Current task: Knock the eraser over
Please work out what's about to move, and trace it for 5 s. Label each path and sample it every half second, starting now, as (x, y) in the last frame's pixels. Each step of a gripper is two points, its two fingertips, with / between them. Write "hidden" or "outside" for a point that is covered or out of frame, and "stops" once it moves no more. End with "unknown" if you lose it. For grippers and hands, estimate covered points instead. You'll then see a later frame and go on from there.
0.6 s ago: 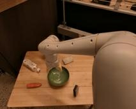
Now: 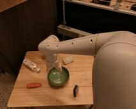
robot's right gripper: (48, 71)/(61, 70) (48, 71)/(61, 70) (48, 71)/(61, 70) (47, 72)/(61, 71) (47, 73)/(61, 71) (47, 75)/(61, 73) (46, 79)/(61, 77) (49, 84)/(63, 82) (55, 90)/(60, 89) (59, 91)/(61, 91) (60, 92)/(63, 92)

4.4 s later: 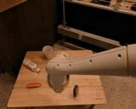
robot's right gripper: (57, 90)/(59, 90) (59, 91)/(62, 91) (62, 92)/(64, 92) (64, 93)/(67, 93) (66, 93)/(69, 93) (68, 93)/(70, 93) (68, 92)/(70, 92) (69, 92)/(71, 92) (69, 92)/(71, 92) stops

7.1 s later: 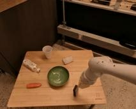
robot's right gripper: (80, 85)/(82, 86) (84, 84)/(86, 85) (92, 85)/(93, 86) (87, 88)/(89, 89) (87, 92)/(89, 94) (84, 92)/(86, 93) (83, 92)/(85, 93) (81, 92)/(83, 93) (79, 91)/(81, 92) (78, 90)/(80, 91) (77, 89)/(79, 90)

